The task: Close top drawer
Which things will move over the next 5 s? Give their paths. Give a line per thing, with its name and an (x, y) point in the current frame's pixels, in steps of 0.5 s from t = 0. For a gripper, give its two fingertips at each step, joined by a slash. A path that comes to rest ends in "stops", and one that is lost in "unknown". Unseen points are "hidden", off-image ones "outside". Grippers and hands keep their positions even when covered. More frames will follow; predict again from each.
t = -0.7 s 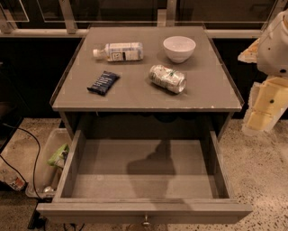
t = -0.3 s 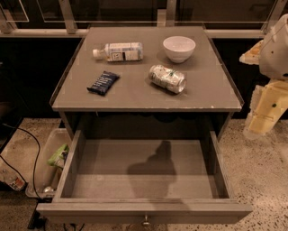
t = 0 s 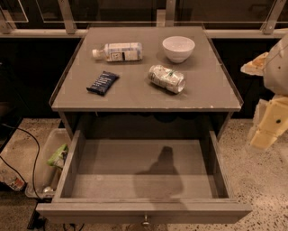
gray top drawer: (145, 170) (145, 170) (145, 170) (145, 170) (145, 170) (145, 170) (145, 170) (145, 170) (145, 170) (145, 170) (146, 162)
robot gripper: (241, 69)/(252, 150) (235, 119)/(241, 167) (234, 144)/(236, 166) (231, 160)/(232, 167) (220, 189)/(221, 195) (209, 213)/(209, 218) (198, 221)/(199, 226) (194, 224)/(195, 229) (194, 224)/(195, 229) (195, 220)/(193, 229) (195, 207)/(193, 229)

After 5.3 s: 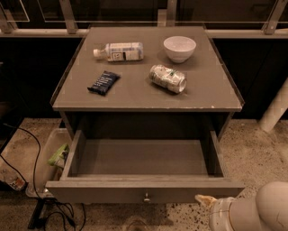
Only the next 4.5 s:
gray top drawer: (146, 154) (146, 151) (146, 147) (146, 142) (146, 139) (146, 138) (146, 131) (146, 122) (146, 119) (146, 118)
robot gripper: (195, 197)/(194, 229) (181, 192)/(180, 215) (176, 188)/(176, 193) (180, 180)/(180, 184) (180, 178)/(180, 182) (181, 172)/(177, 189) (184, 159)/(177, 182) (186, 148)/(179, 167) (184, 146)/(183, 151) (185, 143)/(179, 161)

